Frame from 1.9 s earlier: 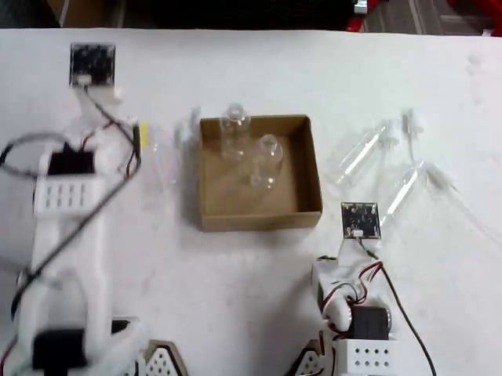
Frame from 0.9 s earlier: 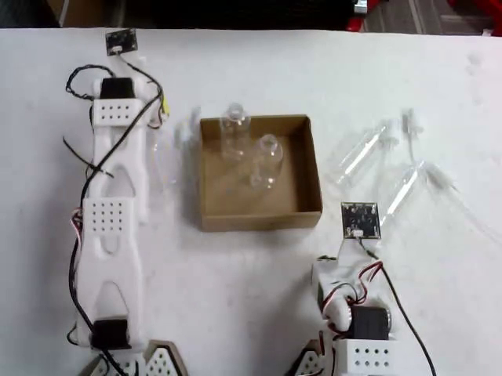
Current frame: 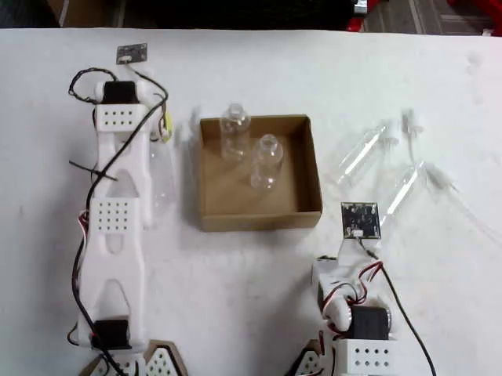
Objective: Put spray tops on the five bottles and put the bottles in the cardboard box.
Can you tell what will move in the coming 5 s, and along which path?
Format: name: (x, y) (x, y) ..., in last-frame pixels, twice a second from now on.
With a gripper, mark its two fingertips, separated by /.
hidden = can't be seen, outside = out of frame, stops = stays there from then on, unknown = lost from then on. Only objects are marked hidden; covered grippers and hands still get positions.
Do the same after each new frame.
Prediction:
clear plastic bottle: (160, 172) (160, 173) (160, 171) (162, 165) (159, 141) (147, 99) (126, 118) (94, 156) (69, 231) (95, 247) (143, 226)
left gripper: (145, 139)/(169, 136) (148, 145)/(169, 143) (148, 141)/(167, 138) (146, 135)/(164, 129) (144, 108)/(163, 103) (124, 61)/(146, 52) (64, 53)/(92, 48) (17, 86)/(39, 84) (0, 175)/(26, 175) (31, 202)/(67, 206) (96, 180)/(122, 183)

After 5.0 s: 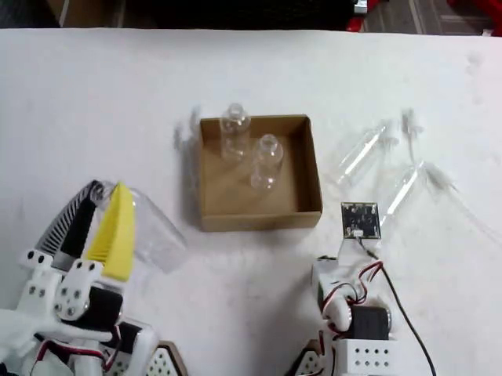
clear plastic bottle: (143, 226) (142, 221) (167, 196) (199, 182) (231, 168) (232, 177) (233, 174) (229, 172) (230, 169) (233, 174) (234, 179)
left gripper: (96, 180)/(122, 183) (107, 174)/(132, 177) (141, 150)/(165, 153) (183, 137)/(206, 141) (225, 124)/(247, 129) (227, 136)/(247, 142) (229, 133)/(249, 140) (225, 131)/(245, 137) (226, 128)/(246, 133) (229, 135)/(248, 141) (230, 142)/(249, 148)

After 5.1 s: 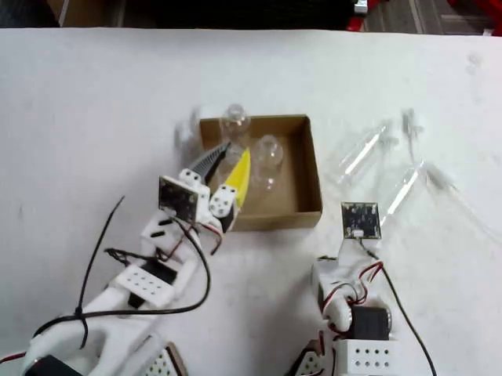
clear plastic bottle: (234, 179) (235, 188) stops
left gripper: (231, 142)/(249, 148) (225, 144)/(249, 151) (224, 146)/(241, 150) (222, 122)/(240, 126) (229, 115)/(249, 119) (221, 115)/(251, 116) (220, 117)/(250, 118) (222, 118)/(247, 120) (223, 120)/(245, 122) (223, 120)/(243, 123) (220, 119)/(240, 124)

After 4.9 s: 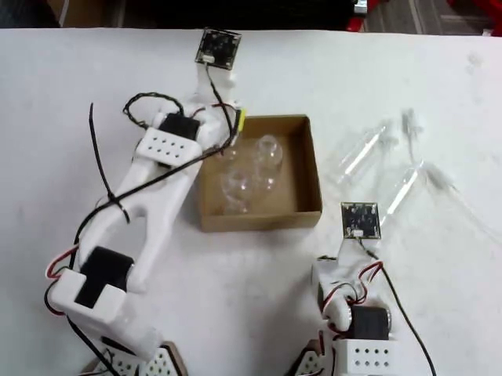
clear plastic bottle: (236, 190) (236, 190) (236, 190) (236, 190) (236, 190) (236, 190) (236, 190) (236, 190) (235, 190) (226, 191) (225, 191)
clear plastic bottle: (227, 132) (217, 132) stops
left gripper: (222, 119)/(242, 124) (213, 119)/(234, 123) (201, 128)/(227, 132) (188, 137)/(220, 142) (191, 161)/(236, 175) (204, 165)/(246, 181) (217, 168)/(259, 184) (219, 164)/(260, 180) (221, 168)/(255, 181) (222, 170)/(245, 180) (222, 171)/(244, 182)

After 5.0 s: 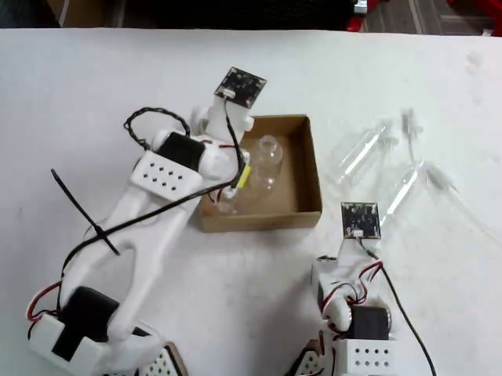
left gripper: (222, 171)/(244, 182) (220, 141)/(266, 154) (183, 152)/(231, 164) (146, 164)/(196, 173) (122, 180)/(169, 184) (133, 193)/(177, 197) (158, 192)/(197, 197) stops
right gripper: (349, 227)/(358, 227) (349, 227)/(358, 227) (349, 227)/(358, 227) (349, 227)/(358, 227) (349, 227)/(358, 227) (349, 227)/(358, 227) (349, 227)/(358, 227) (349, 227)/(358, 227) (350, 214)/(372, 216) (431, 204)/(450, 224) (471, 217)/(483, 236)

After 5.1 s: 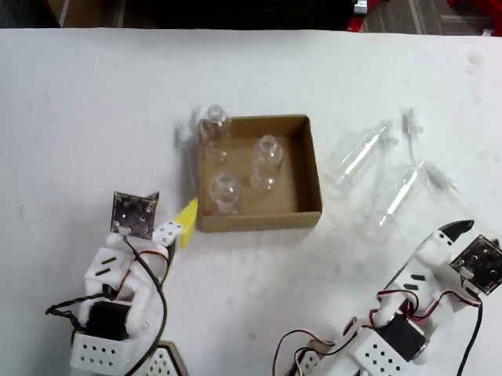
clear plastic bottle: (361, 154) (361, 154) (361, 154) (361, 154) (361, 154) (361, 154) (362, 155) (366, 156) (379, 145) (400, 128) (401, 154)
right gripper: (474, 221)/(486, 238) (479, 215)/(494, 226) (450, 193)/(470, 200) (421, 170)/(446, 174) (405, 128)/(430, 136) (372, 119)/(397, 129) (369, 125)/(391, 136) (373, 127)/(391, 136) (385, 112)/(402, 119) (406, 87)/(425, 94) (410, 107)/(433, 114)

